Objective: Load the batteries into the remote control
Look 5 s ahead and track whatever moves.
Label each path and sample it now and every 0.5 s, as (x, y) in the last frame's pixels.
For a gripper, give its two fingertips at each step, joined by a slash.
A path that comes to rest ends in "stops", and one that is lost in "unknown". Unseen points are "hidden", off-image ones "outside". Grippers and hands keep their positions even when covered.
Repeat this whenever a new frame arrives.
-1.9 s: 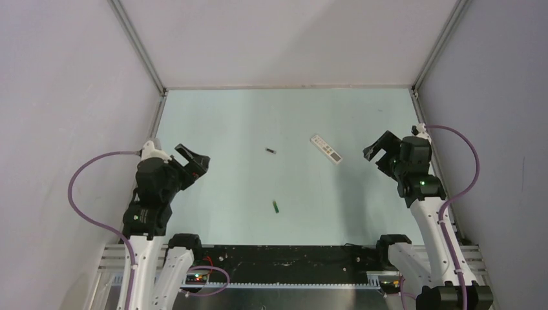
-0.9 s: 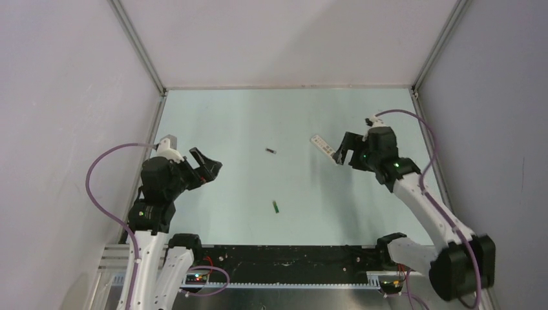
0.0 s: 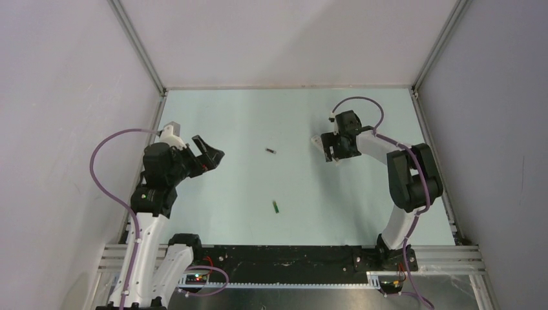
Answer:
white remote control: (326, 149) (327, 150) (323, 151) (299, 153) (268, 164) (257, 169) (254, 168) (252, 167) (245, 145) (244, 139) (235, 136)
robot's left gripper: (202, 160)/(222, 152) (204, 160)/(224, 153) (205, 160)/(225, 154) (213, 148)/(233, 151) (230, 141)/(245, 147) (237, 146)/(249, 152) (241, 152)/(247, 157) (242, 151)/(245, 154) (232, 133)/(236, 130) (228, 130)/(229, 124) (220, 132)/(219, 125)
robot's right gripper: (327, 159)/(346, 156) (329, 158)/(340, 156) (327, 160)/(336, 157) (300, 166)/(306, 163) (273, 174)/(276, 171) (263, 183)/(263, 180) (262, 181)/(260, 179) (262, 180)/(260, 177) (253, 154)/(262, 160) (258, 126)/(263, 138) (236, 133)/(250, 137)

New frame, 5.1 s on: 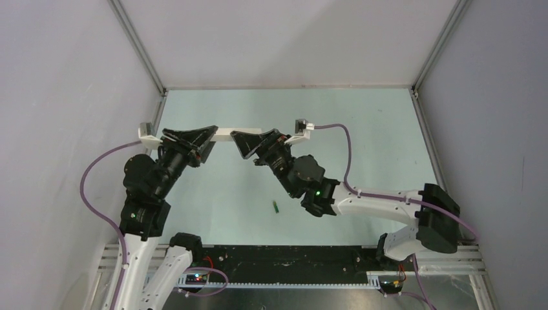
white remote control: (232, 134) (232, 133) (234, 133) (236, 134) (244, 133) (254, 132) (262, 136) (269, 149) (263, 159) (260, 160) (255, 156)
white battery cover: hidden hidden hidden (222, 138) (230, 138) (241, 139) (251, 145) (260, 161) (254, 171) (251, 173) (249, 169)
robot's left gripper: (218, 132)/(217, 125) (217, 132)/(215, 125) (216, 131)/(214, 124) (223, 139)/(220, 124) (230, 148)/(226, 129) (235, 152)/(232, 134) (233, 152)/(241, 141) (240, 143)/(253, 147) (259, 150)/(268, 153) (264, 152)/(267, 153) (260, 149)/(262, 150)
robot's right gripper: (234, 131)/(247, 134) (238, 120)/(249, 124) (241, 116)/(246, 119) (243, 115)/(248, 118) (250, 112)/(255, 116) (258, 110)/(264, 114) (268, 114)/(274, 118) (270, 125)/(276, 129) (261, 134)/(266, 139) (257, 136)/(262, 141) (264, 131)/(276, 141)

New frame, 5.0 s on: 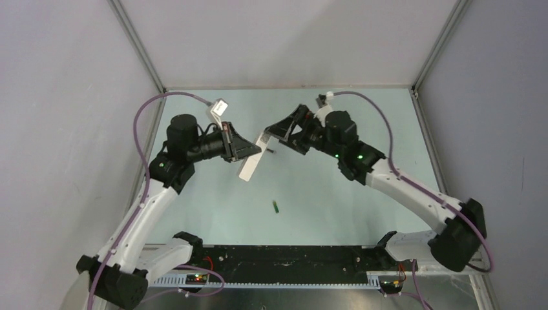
white remote control: (254, 156) (251, 148) (248, 140) (248, 139) (250, 142) (253, 153) (256, 158) (256, 156) (257, 144) (254, 136) (255, 136)
white battery cover: (248, 169) hidden hidden hidden hidden hidden (266, 167) (267, 165) (271, 153) (269, 145) (270, 145)
robot's left gripper: (259, 148)/(260, 148) (249, 135)/(251, 134) (249, 133)/(250, 133) (246, 133)/(250, 132) (245, 138)/(256, 139) (252, 148)/(260, 150) (258, 155)/(262, 155) (259, 156)/(262, 155) (257, 141)/(259, 140) (255, 133)/(257, 131) (256, 132)/(257, 129)
robot's right gripper: (267, 129)/(280, 139) (254, 150)/(274, 147) (236, 158)/(257, 154) (241, 157)/(248, 156) (253, 165)/(259, 158) (263, 172)/(266, 163) (268, 173)/(271, 164) (268, 175)/(274, 158) (291, 140)/(307, 131) (267, 136)/(275, 143) (261, 136)/(264, 141)

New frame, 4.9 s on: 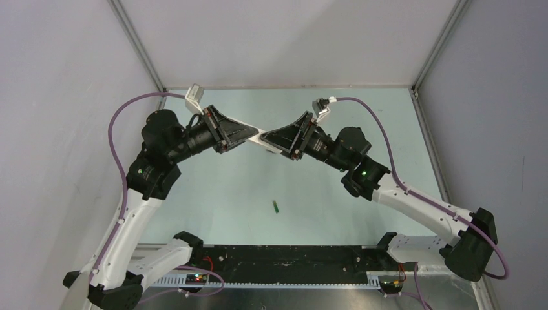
robot's left gripper: (256, 132)/(257, 129) (255, 131)/(256, 129) (251, 130)/(253, 127) (251, 132)/(252, 129) (250, 131)/(251, 129) (249, 132)/(250, 130) (248, 134)/(250, 132) stops
robot's right gripper: (261, 135)/(264, 141) (262, 137)/(263, 140) (264, 139)/(264, 141) (262, 140)/(263, 144) (255, 136)/(256, 141) (253, 136)/(253, 138) (254, 139)/(254, 141) (255, 141)/(254, 142) (255, 138)/(255, 142) (258, 140)/(259, 143) (261, 144)/(263, 147)

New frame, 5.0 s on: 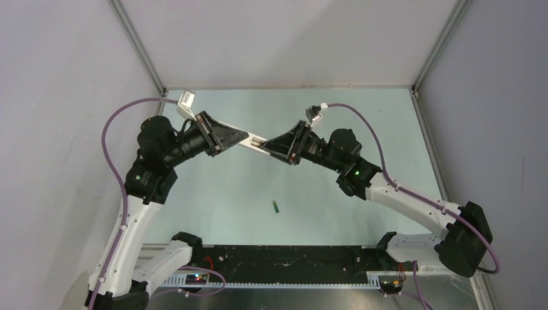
white remote control: (247, 140) (248, 137) (250, 141) (249, 147) (248, 163) (252, 176) (253, 177) (249, 180) (245, 179) (243, 164) (245, 160)
white battery cover: hidden hidden hidden (280, 146) (314, 160) (310, 184) (309, 188) hidden hidden (309, 188) (309, 188)
robot's left gripper: (245, 134)/(247, 132) (246, 133)/(249, 132) (248, 136)/(250, 135) (248, 144)/(251, 143) (248, 160)/(250, 159) (253, 172)/(255, 173) (253, 173)/(255, 175) (250, 174)/(252, 177) (247, 174)/(248, 176) (244, 159)/(246, 160) (245, 153)/(248, 155)
robot's right gripper: (261, 144)/(263, 147) (268, 144)/(270, 147) (273, 149)/(274, 150) (280, 141)/(280, 141) (317, 154)/(317, 155) (316, 173)/(317, 174) (318, 177)/(325, 181) (284, 195)/(297, 192) (278, 200)/(289, 197) (266, 153)/(282, 149) (265, 154)/(276, 148)

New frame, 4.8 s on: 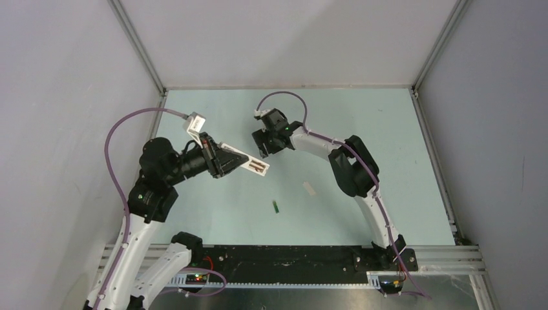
white remote control: (245, 160) (244, 160) (244, 162) (247, 173) (241, 175) (241, 174) (240, 175) (239, 174) (237, 172) stops
black battery: hidden hidden (287, 175) (290, 206) (293, 205) (293, 205) (293, 205) hidden (289, 206) stops
robot's left gripper: (245, 154)/(248, 156) (246, 153)/(249, 155) (245, 156)/(247, 158) (246, 168)/(249, 169) (241, 169)/(244, 171) (241, 169)/(244, 170) (241, 170)/(244, 171) (240, 169)/(243, 170) (238, 167)/(241, 168) stops
robot's right gripper: (263, 154)/(276, 147) (272, 151)/(274, 150) (292, 176)/(293, 176) (291, 206)/(292, 206) (290, 204)/(297, 204) (298, 201)/(301, 201) (301, 206)/(303, 206) (291, 208)/(292, 208) (288, 198)/(294, 198) (291, 195)/(300, 195) (295, 198)/(303, 197)

